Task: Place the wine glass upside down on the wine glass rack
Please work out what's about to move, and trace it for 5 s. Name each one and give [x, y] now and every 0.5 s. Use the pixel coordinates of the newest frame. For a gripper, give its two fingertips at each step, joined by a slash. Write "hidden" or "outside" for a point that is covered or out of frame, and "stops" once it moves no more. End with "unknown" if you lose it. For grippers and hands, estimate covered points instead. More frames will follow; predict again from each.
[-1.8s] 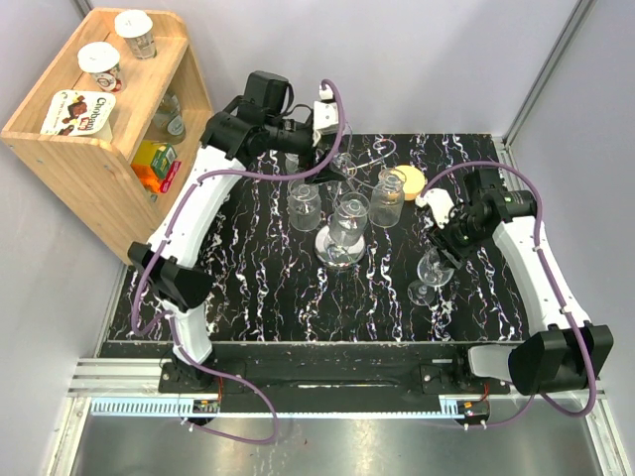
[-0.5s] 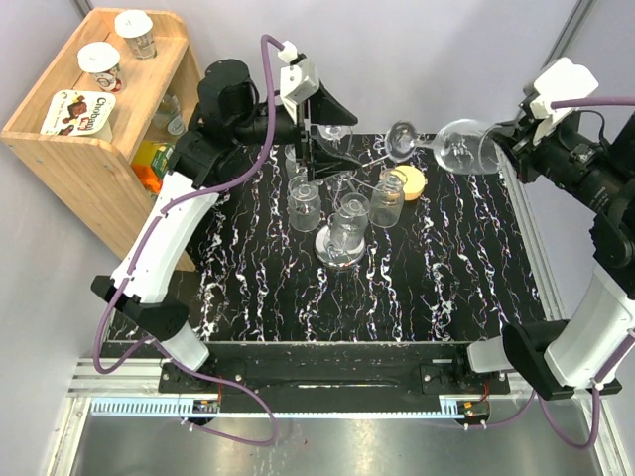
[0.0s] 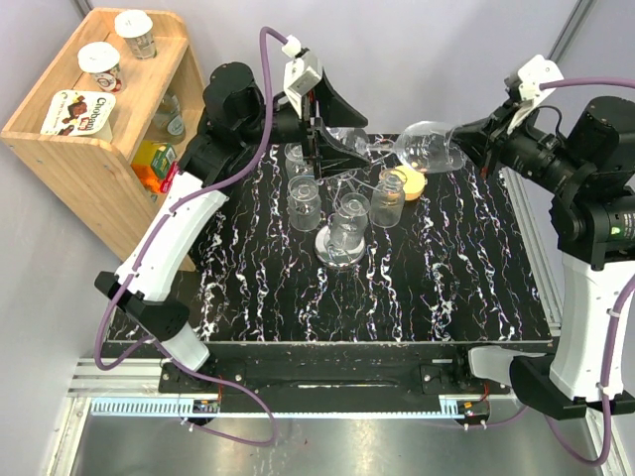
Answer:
clear wine glass: [409, 147] [406, 94] [391, 55] [375, 35] [366, 42] [356, 51] [346, 61] [337, 71] [328, 82] [311, 88] [298, 82]
robot's left gripper: [368, 122]/[371, 160] [312, 66]/[322, 96] [317, 90]/[322, 115] [349, 93]/[341, 120] [352, 68]/[344, 93] [331, 53]/[319, 88] [322, 53]/[313, 76] [322, 54]/[312, 77] [315, 48]/[305, 71] [301, 40]/[290, 66] [306, 50]/[305, 55]
robot's right gripper: [452, 129]/[452, 129] [456, 82]/[456, 82] [438, 47]/[438, 47] [425, 28]/[425, 28] [399, 42]/[399, 42] [387, 46]/[387, 46] [380, 58]/[380, 58] [380, 68]/[380, 68] [360, 102]/[361, 101] [342, 113]/[344, 111] [313, 147]/[313, 146]

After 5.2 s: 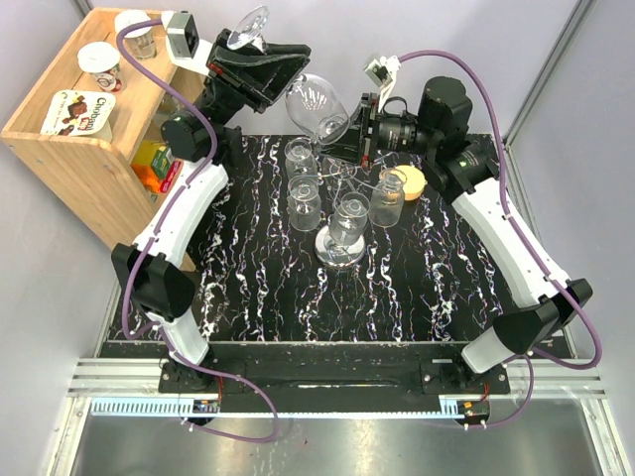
clear wine glass: [294, 79] [297, 72] [297, 82] [303, 105] [311, 123] [319, 134] [327, 137] [334, 131] [338, 124] stops
robot's left gripper: [309, 49]/[309, 53] [316, 43]/[316, 47] [314, 54]/[315, 58] [339, 95]/[338, 100] [343, 114]/[342, 119] [353, 127]/[352, 132] [358, 128]/[357, 133] [368, 121]/[367, 126] [374, 112]/[374, 118] [375, 106]/[375, 116] [374, 110]/[374, 132]
robot's right gripper: [313, 149]/[314, 148] [316, 150]/[324, 134] [351, 95]/[367, 63] [334, 106]/[347, 78] [337, 118]/[347, 87] [337, 111]/[347, 78] [325, 108]/[331, 79] [319, 103]/[320, 81] [320, 93]/[320, 79] stops

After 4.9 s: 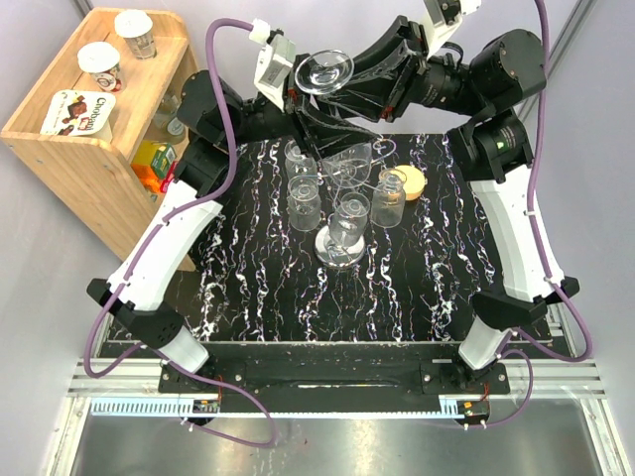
clear wine glass: [339, 121] [330, 118] [330, 111] [330, 112] [330, 113] [331, 113] [331, 115] [328, 117] [317, 112] [291, 99] [273, 92]
robot's left gripper: [377, 110]/[377, 133] [362, 104]/[361, 126] [352, 98]/[352, 119] [347, 99]/[347, 110] [338, 101]/[338, 115] [339, 100]/[339, 110] [339, 102]/[338, 110] [337, 106]/[337, 112] [322, 97]/[322, 103] [291, 80]/[292, 85] [272, 74]/[274, 79]
robot's right gripper: [317, 89]/[317, 80] [316, 85]/[317, 77] [318, 80]/[318, 73] [318, 81]/[318, 75] [319, 80]/[319, 74] [319, 79]/[320, 73] [319, 79]/[320, 73] [318, 83]/[321, 65] [327, 99]/[335, 61] [339, 103]/[360, 75] [380, 127]/[401, 111]

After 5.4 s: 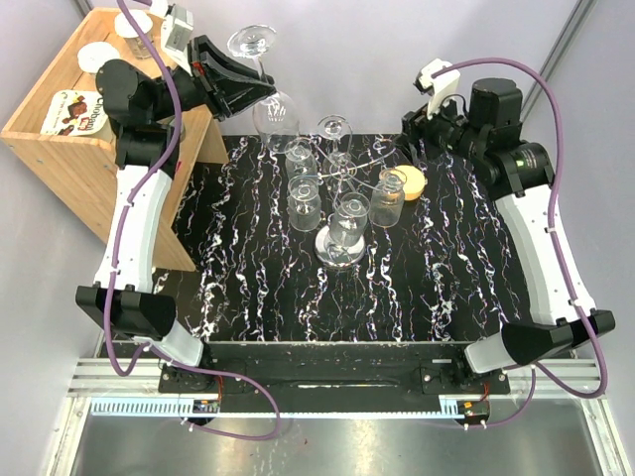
clear wine glass: [268, 94] [259, 97] [250, 100] [242, 104] [238, 111] [233, 117] [235, 124] [237, 129] [238, 129] [239, 127] [239, 122]
robot's left gripper: [272, 79]/[273, 84] [258, 77]/[260, 82] [252, 85]/[254, 89] [247, 90]/[249, 95] [239, 92]/[241, 96] [236, 102]/[238, 107] [237, 108]/[239, 112] [242, 120]/[243, 124] [242, 116]/[244, 120] [243, 112]/[244, 116] [243, 108]/[244, 112]
robot's right gripper: [394, 141]/[415, 125] [383, 151]/[397, 134] [338, 153]/[353, 140] [328, 158]/[349, 144] [382, 148]/[408, 128] [419, 248]/[439, 228] [394, 287]/[406, 267] [374, 259]/[390, 241] [396, 227]/[416, 209] [392, 201]/[414, 184] [389, 194]/[411, 178]

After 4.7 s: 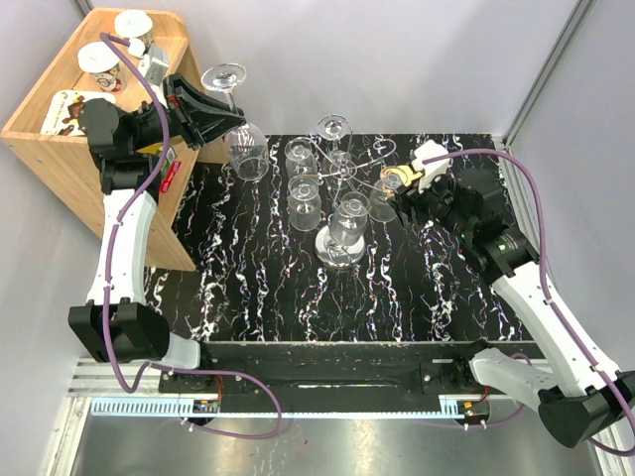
clear wine glass: [239, 126] [238, 117] [237, 111] [242, 109] [253, 112] [272, 120] [264, 122] [259, 117] [251, 113] [245, 109] [246, 109]
chrome wine glass rack: [342, 198] [342, 198] [343, 198] [344, 195] [344, 190] [345, 184] stops
ribbed glass tumbler: [386, 195] [387, 196] [388, 194] [392, 186] [396, 175] [393, 160] [390, 152] [389, 153] hidden hidden hidden
ribbed glass tumbler: [349, 220] [349, 220] [353, 218] [361, 213] [370, 205] [381, 195] [385, 188] stops
ribbed glass tumbler: [305, 203] [305, 203] [307, 203] [313, 203] [322, 203] [334, 201] [340, 200] stops
slim glass champagne flute: [336, 154] [336, 154] [335, 153] [330, 150] [324, 149] [318, 149] stops
robot's left gripper: [243, 112]/[244, 116] [241, 100]/[243, 105] [240, 96]/[242, 100] [244, 96]/[246, 100] [255, 99]/[257, 102] [278, 106]/[280, 110] [276, 108]/[278, 111] [265, 100]/[267, 102] [258, 95]/[261, 97] [251, 90]/[254, 92] [252, 90]/[255, 92]
robot's right gripper: [390, 199]/[412, 182] [388, 195]/[411, 179] [391, 193]/[413, 176] [397, 186]/[420, 171] [402, 172]/[425, 157] [407, 152]/[430, 139] [404, 134]/[428, 121] [401, 133]/[425, 117] [353, 140]/[374, 124] [332, 148]/[351, 139] [342, 143]/[358, 136]

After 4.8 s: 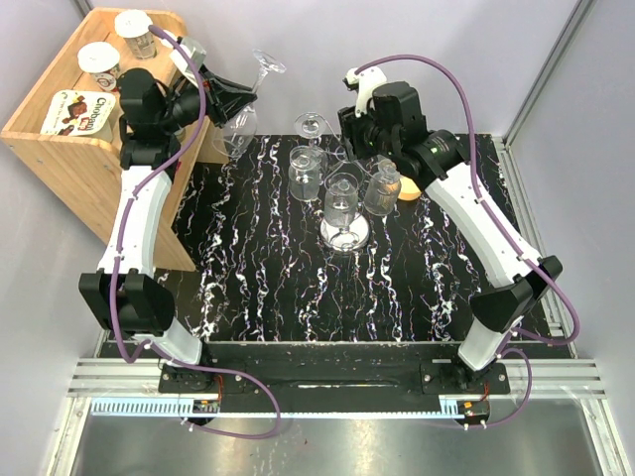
clear wine glass: [245, 108] [248, 111] [253, 114] [261, 118] [265, 120] [263, 121] [262, 132] [268, 157] [287, 170] [296, 172] [301, 166]
chrome wine glass rack: [346, 181] [346, 181] [346, 181] [345, 182] [343, 185] [340, 191] [339, 197] stops
ribbed glass tumbler: [382, 187] [383, 188] [384, 188] [384, 189] [388, 190] [388, 183] [383, 172] stops
ribbed glass tumbler: [340, 200] [340, 200] [340, 200] [343, 203] [351, 209] [365, 211] [376, 207] [380, 206] stops
ribbed glass tumbler: [305, 174] [305, 174] [305, 174] [305, 176] [306, 188] [315, 204] [325, 215] [330, 218] [333, 218] stops
slim glass champagne flute: [315, 150] [315, 150] [315, 150] [313, 152] [306, 162] [298, 177] [294, 194] [294, 200] stops
robot's left gripper: [252, 90]/[254, 93] [254, 93]/[257, 96] [259, 97]/[261, 100] [268, 104]/[270, 107] [273, 105]/[274, 109] [266, 104]/[267, 107] [269, 119]/[270, 122] [275, 147]/[275, 150] [297, 159]/[297, 162] [304, 160]/[305, 163] [306, 156]/[307, 159]
robot's right gripper: [342, 142]/[359, 135] [338, 148]/[352, 142] [341, 147]/[352, 142] [341, 149]/[352, 143] [338, 155]/[348, 148] [343, 162]/[350, 155] [335, 161]/[338, 156] stops

